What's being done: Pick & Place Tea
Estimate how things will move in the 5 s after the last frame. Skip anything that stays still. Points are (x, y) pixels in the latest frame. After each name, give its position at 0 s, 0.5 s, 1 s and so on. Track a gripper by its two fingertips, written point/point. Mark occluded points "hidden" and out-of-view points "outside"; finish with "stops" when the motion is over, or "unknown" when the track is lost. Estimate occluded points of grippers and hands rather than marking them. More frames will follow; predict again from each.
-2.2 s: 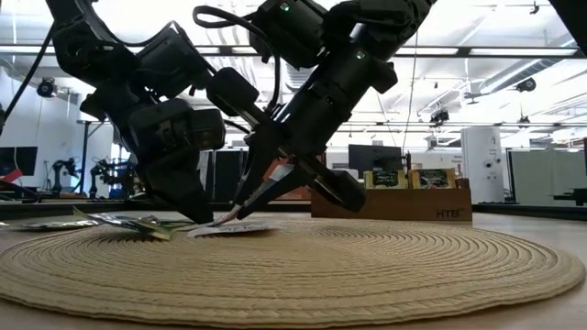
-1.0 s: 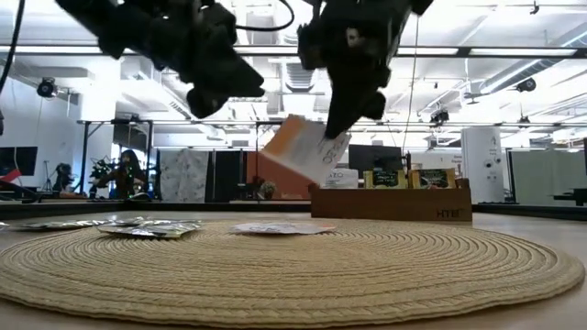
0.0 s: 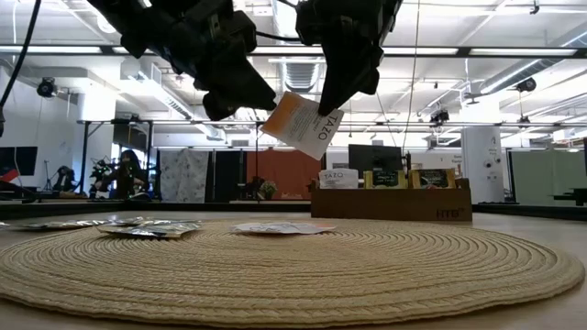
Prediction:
white and orange Tazo tea packet: (302, 125) (301, 125) (300, 130) (298, 138) (294, 78) (290, 42) (302, 34) (312, 35) (313, 44) (317, 59) (351, 98)
robot's left gripper: (272, 107)/(273, 98) (271, 130)/(272, 116) (280, 119)/(280, 114) (282, 120)/(282, 119) (278, 84)/(279, 83) (269, 49)/(269, 48) (278, 40)/(278, 38) (294, 42)/(294, 40) (295, 52)/(295, 51) (296, 85)/(297, 78) (289, 124)/(293, 105)
robot's right gripper: (324, 114)/(324, 114) (323, 114)/(323, 114) (323, 114)/(323, 114) (318, 104)/(319, 105) (348, 45)/(356, 52) (322, 20)/(329, 37) (313, 24)/(321, 48) (311, 28)/(317, 47) (318, 41)/(320, 48) (323, 53)/(323, 53) (361, 98)/(361, 98)

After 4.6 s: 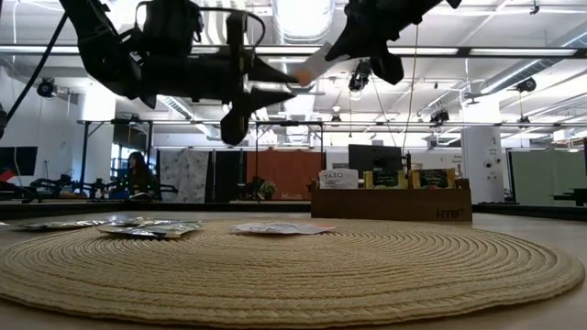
white and orange Tazo tea packet: (319, 64) (356, 105) (357, 119) (351, 111) (361, 113) (368, 116) (368, 133) (353, 149) (343, 162) (341, 173) (339, 181)
robot's left gripper: (297, 95)/(298, 83) (288, 119)/(293, 100) (287, 109)/(292, 89) (288, 106)/(292, 85) stops
robot's right gripper: (326, 59)/(326, 59) (364, 101)/(364, 101) (364, 112)/(364, 112) (356, 102)/(356, 102) (370, 107)/(370, 108) (373, 108)/(373, 108) (378, 115)/(378, 115) (357, 137)/(357, 137) (350, 157)/(350, 157) (348, 162)/(348, 162) (343, 171)/(343, 171)

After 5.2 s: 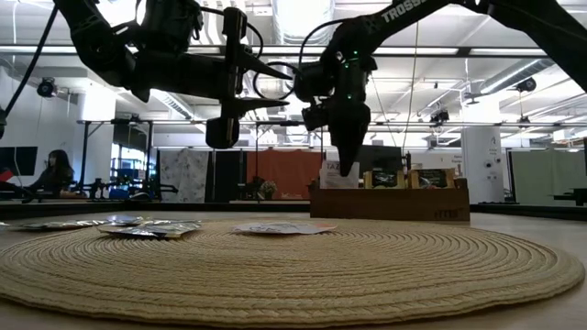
robot's left gripper: (289, 102)/(292, 80) (289, 102)/(292, 81) (289, 102)/(292, 81) (289, 102)/(292, 80) (289, 102)/(292, 80) (289, 102)/(292, 81) (288, 104)/(292, 83) (284, 117)/(289, 96) (259, 159)/(263, 149) (258, 167)/(258, 167) (258, 168)/(258, 168)
robot's right gripper: (345, 175)/(345, 175) (343, 176)/(343, 177) (342, 176)/(342, 177) (344, 166)/(344, 167) (349, 134)/(350, 136) (347, 93)/(348, 96) (340, 98)/(340, 102) (341, 120)/(341, 123) (335, 121)/(337, 126) (340, 128)/(343, 134) (336, 126)/(339, 132)

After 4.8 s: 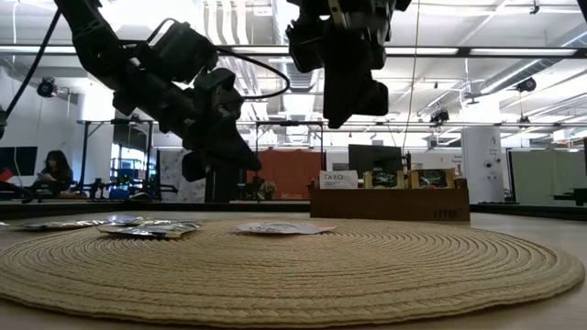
white and orange Tazo tea packet: (283, 228) (283, 228) (283, 228) (283, 228) (283, 228) (266, 224) (262, 226) (255, 224) (248, 222) (244, 221) (237, 218)
round woven placemat: (281, 260) (281, 260) (281, 260) (281, 260) (281, 260) (264, 263) (247, 259) (240, 258) (235, 259) (232, 261) (229, 265)
green and gold foil tea packet: (150, 230) (150, 230) (150, 230) (150, 230) (150, 230) (135, 231) (133, 229) (128, 228) (123, 229) (116, 230) (94, 233)
robot's left gripper: (258, 168)/(258, 168) (261, 161)/(261, 160) (276, 114)/(276, 114) (240, 145)/(241, 145) (221, 170)/(221, 170) (223, 170)/(223, 170) (224, 176)/(224, 176) (220, 204)/(220, 204) (221, 212)/(231, 201) (210, 227)/(224, 213) (226, 220)/(233, 212)
robot's right gripper: (330, 117)/(334, 124) (352, 140)/(355, 146) (358, 140)/(358, 143) (309, 124)/(310, 128) (317, 218)/(320, 221) (307, 235)/(311, 237) (294, 222)/(297, 224) (295, 235)/(297, 237) (290, 238)/(293, 239) (290, 238)/(293, 240) (281, 234)/(284, 236)

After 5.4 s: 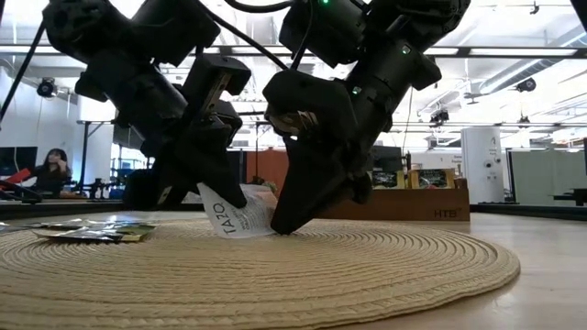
white and orange Tazo tea packet: (240, 210) (233, 198) (219, 169) (210, 124) (211, 103) (216, 88) (222, 72) (246, 55) (272, 40) (287, 41) (298, 48)
robot's left gripper: (240, 208)/(240, 208) (245, 195)/(245, 195) (206, 168)/(206, 168) (205, 113)/(205, 113) (205, 94)/(205, 94) (209, 66)/(209, 66) (201, 66)/(201, 66) (234, 53)/(234, 53) (261, 38)/(261, 38) (279, 25)/(279, 25) (271, 33)/(273, 23)
robot's right gripper: (282, 234)/(285, 236) (278, 201)/(281, 204) (284, 135)/(286, 138) (285, 81)/(286, 85) (297, 16)/(298, 22) (296, 17)/(297, 23) outside/(291, 5) (283, 4)/(284, 28) (284, 7)/(285, 29) (290, 26)/(290, 28) (302, 43)/(302, 44)

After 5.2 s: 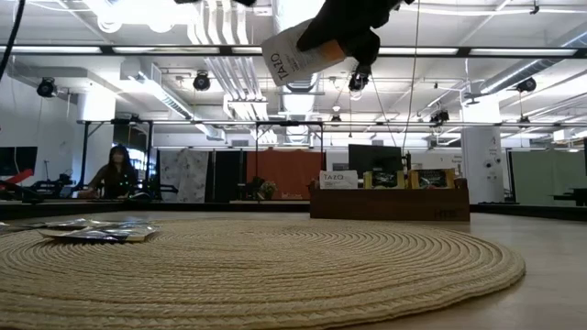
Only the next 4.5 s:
white and orange Tazo tea packet: (303, 51) hidden hidden hidden hidden hidden hidden hidden (336, 13) (340, 18)
robot's left gripper: (254, 7)/outside outside outside outside outside outside outside outside (320, 21)/(320, 21) (324, 18)/(324, 18)
robot's right gripper: (302, 48)/(302, 49) outside outside outside outside outside outside outside outside outside/(340, 8)

